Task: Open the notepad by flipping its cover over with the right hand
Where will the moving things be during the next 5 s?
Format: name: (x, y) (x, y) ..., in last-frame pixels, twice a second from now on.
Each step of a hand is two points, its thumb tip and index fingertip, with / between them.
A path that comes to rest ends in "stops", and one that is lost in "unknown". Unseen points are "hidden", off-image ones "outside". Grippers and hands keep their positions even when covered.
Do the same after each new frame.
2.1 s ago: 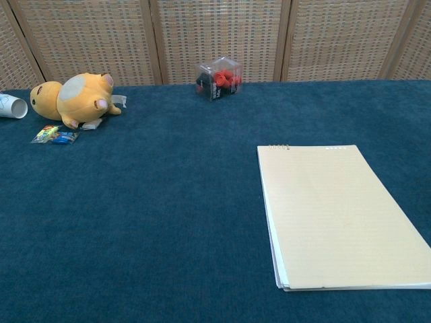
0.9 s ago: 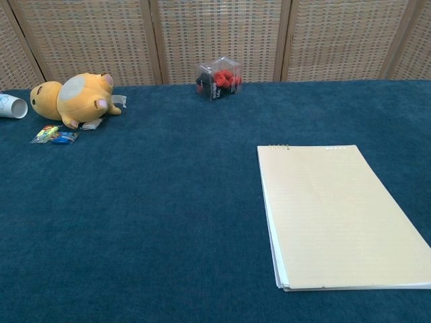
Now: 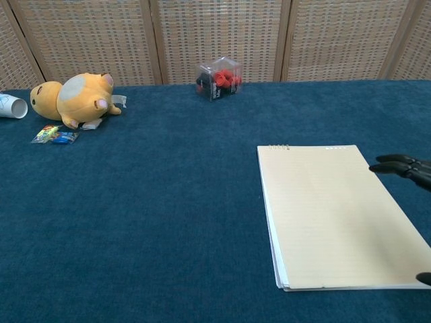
cream-covered spiral notepad: (339, 219) (339, 219) (339, 219) (339, 219) (338, 217) (324, 195) (316, 183) (311, 178) (306, 167) (303, 159) (303, 159)
right robot hand: (416, 277)/(369, 168) (381, 275)/(345, 182) (372, 286)/(339, 198) (370, 293)/(337, 206) (368, 287)/(338, 205) (360, 249)/(335, 188) (346, 221)/(327, 163) (337, 214)/(320, 156) (335, 201)/(321, 145) (339, 171)/(325, 125) (344, 161)/(329, 119)

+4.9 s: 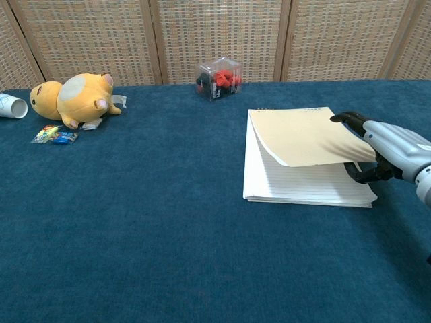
cream-covered spiral notepad: (303, 159) (303, 159) (303, 159) (304, 156) (304, 155) (306, 157) (311, 171) (321, 189) (336, 204) (352, 216) (371, 228)
right robot hand: (345, 161)/(330, 119) (340, 159)/(325, 119) (335, 153)/(327, 129) (334, 141)/(340, 136) (333, 136)/(349, 137) (341, 155)/(358, 154) (337, 168)/(355, 169) (360, 186)/(382, 188) (389, 198)/(408, 201) (419, 207)/(424, 210) (430, 210)/(430, 214)

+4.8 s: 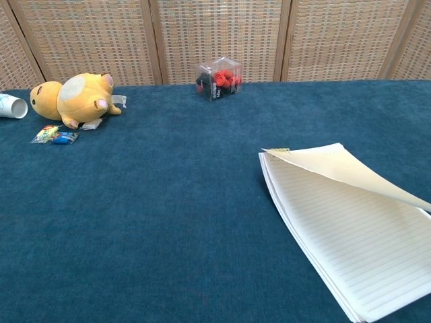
cream-covered spiral notepad: (363, 224) (383, 234) (402, 241) (413, 248) (407, 236) (397, 217) (383, 196) (370, 189) (362, 191) (357, 193) (354, 187)
right robot hand: (430, 210)/(430, 214) outside outside outside outside outside outside (362, 59)/(384, 55) (335, 83)/(340, 62) (325, 115)/(306, 60) (322, 112)/(298, 40)

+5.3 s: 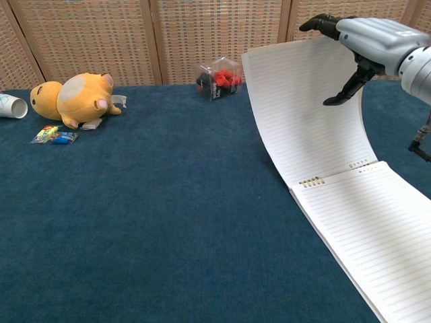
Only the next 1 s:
cream-covered spiral notepad: (354, 184) (353, 201) (353, 201)
right robot hand: (323, 104)/(300, 29) (321, 83)/(297, 5) (369, 108)/(341, 28)

